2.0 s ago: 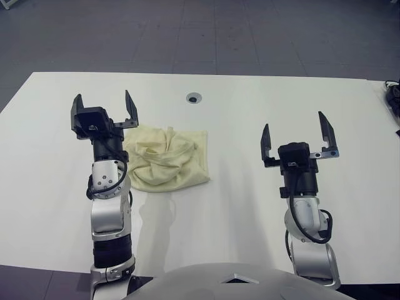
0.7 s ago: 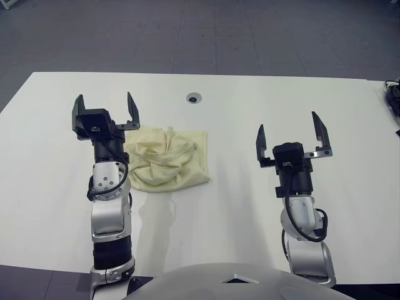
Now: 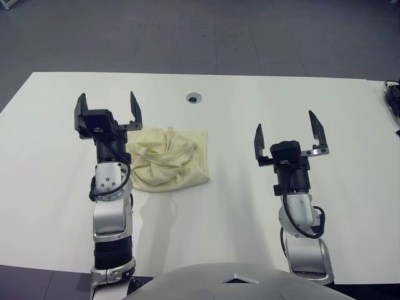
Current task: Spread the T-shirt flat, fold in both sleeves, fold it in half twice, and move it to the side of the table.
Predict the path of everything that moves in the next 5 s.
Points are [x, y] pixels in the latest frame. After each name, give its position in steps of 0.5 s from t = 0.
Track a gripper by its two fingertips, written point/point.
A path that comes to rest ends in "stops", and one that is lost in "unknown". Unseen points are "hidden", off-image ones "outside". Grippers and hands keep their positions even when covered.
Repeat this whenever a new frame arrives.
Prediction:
pale yellow T-shirt: [166, 158] [166, 158] [166, 158] [192, 176] [224, 197] [239, 206] stops
left gripper: [84, 93]/[131, 91] [100, 96]/[141, 107] [116, 109]/[138, 131] [145, 127]/[169, 147] [174, 149]/[202, 165] [190, 158]/[215, 178] [204, 173]/[220, 206] [215, 184]/[224, 227] [216, 175]/[225, 215] [218, 173]/[228, 212] [219, 178]/[227, 216]
right gripper: [260, 124]/[309, 111] [256, 124]/[302, 114] [249, 126]/[292, 114] [242, 126]/[284, 114] [245, 121]/[287, 110] [256, 112]/[303, 104] [269, 104]/[320, 99] [278, 99]/[333, 94] [270, 103]/[324, 95] [266, 104]/[321, 95] [265, 105]/[319, 95]

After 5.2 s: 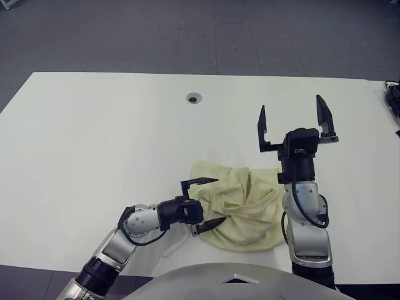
left gripper: [219, 180]/[226, 217] [218, 184]/[224, 216] [220, 194]/[225, 215] [221, 205]/[225, 214] [224, 209]/[228, 214] [228, 210]/[231, 214] [232, 210]/[235, 215] [234, 212]/[237, 217] [234, 212]/[237, 217] [216, 185]/[219, 189] [200, 192]/[201, 197]
right gripper: [264, 105]/[317, 95] [262, 105]/[316, 94] [262, 105]/[317, 94] [263, 104]/[318, 93] [267, 126]/[312, 112] [274, 161]/[300, 142] [280, 197]/[288, 173] [281, 206]/[281, 188] [282, 202]/[283, 193] [296, 196]/[299, 191] [296, 218]/[300, 213]

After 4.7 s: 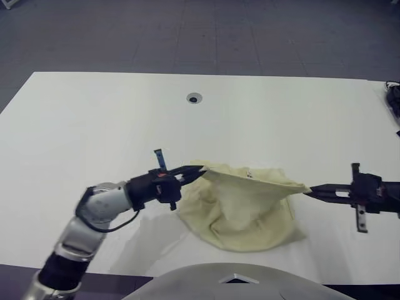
pale yellow T-shirt: [241, 205] [240, 209] [234, 190] [224, 137] [220, 111] [219, 130] [218, 160] [217, 189] [217, 201] stops
left gripper: [204, 166]/[207, 171] [197, 209]/[197, 214] [197, 215]/[196, 220] [199, 158]/[199, 163] [185, 134]/[186, 138] [177, 172]/[176, 176] [179, 209]/[176, 215] [180, 245]/[175, 254] [185, 248]/[175, 272] [187, 171]/[197, 203] [194, 159]/[208, 190]
right gripper: [304, 193]/[309, 188] [292, 235]/[295, 229] [276, 227]/[277, 221] [255, 157]/[256, 152] [256, 136]/[257, 132] [282, 164]/[282, 161] [286, 207]/[285, 201] [290, 250]/[288, 242] [287, 260]/[285, 238] [256, 214]/[264, 182] [240, 203]/[258, 169]

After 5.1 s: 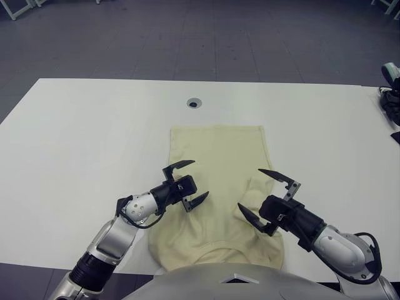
pale yellow T-shirt: [217, 201] [217, 201] [219, 201] [221, 202] [220, 202] [220, 202] [223, 202] [223, 202] [223, 201] [220, 197] [217, 192]
left gripper: [195, 161]/[209, 191] [198, 163]/[211, 193] [199, 163]/[211, 193] [199, 163]/[211, 194] [197, 163]/[208, 193] [195, 161]/[207, 191] [192, 163]/[204, 193] [186, 159]/[199, 187] [199, 142]/[217, 174] [168, 152]/[184, 182] [145, 154]/[158, 184]
right gripper: [238, 203]/[258, 169] [243, 221]/[260, 188] [258, 216]/[281, 185] [295, 179]/[346, 181] [278, 172]/[316, 155] [276, 191]/[299, 166] [296, 204]/[313, 173] [298, 215]/[314, 183] [286, 149]/[317, 117] [250, 144]/[273, 118] [229, 140]/[248, 118]

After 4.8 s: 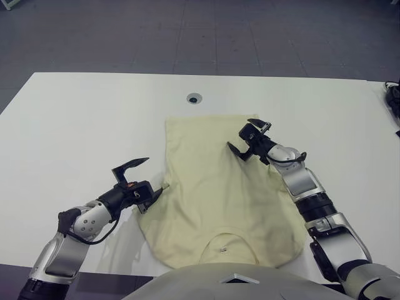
pale yellow T-shirt: [219, 194] [214, 188] [212, 185] [211, 186] [215, 188] [220, 191] stops
left gripper: [149, 157]/[163, 187] [138, 149]/[150, 179] [132, 147]/[144, 176] [126, 130]/[151, 157] [119, 117]/[155, 141] [113, 119]/[148, 142] [113, 145]/[133, 178] [136, 182]/[134, 216] [139, 192]/[137, 213] [139, 203]/[139, 210] [143, 202]/[142, 205]
right gripper: [227, 142]/[247, 119] [230, 137]/[250, 115] [235, 121]/[260, 98] [244, 170]/[258, 138] [259, 215]/[261, 178] [272, 216]/[273, 179] [265, 178]/[283, 143] [258, 124]/[292, 106] [255, 129]/[288, 110] [254, 132]/[286, 113] [252, 131]/[286, 112]

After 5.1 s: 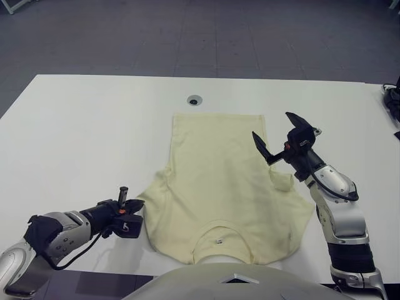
pale yellow T-shirt: [222, 192] [225, 191] [233, 191] stops
left gripper: [144, 201]/[143, 204] [164, 194]/[162, 197] [204, 199]/[204, 202] [209, 176]/[207, 189] [213, 152]/[210, 176] [209, 128]/[210, 158] [173, 100]/[199, 124] [154, 82]/[194, 104] [159, 79]/[199, 104] stops
right gripper: [252, 131]/[286, 112] [253, 129]/[287, 112] [250, 128]/[284, 111] [249, 130]/[282, 112] [247, 132]/[280, 113] [256, 144]/[285, 123] [302, 197]/[317, 167] [323, 224]/[328, 193] [312, 211]/[311, 193] [312, 207]/[310, 199] [310, 207]/[309, 201]

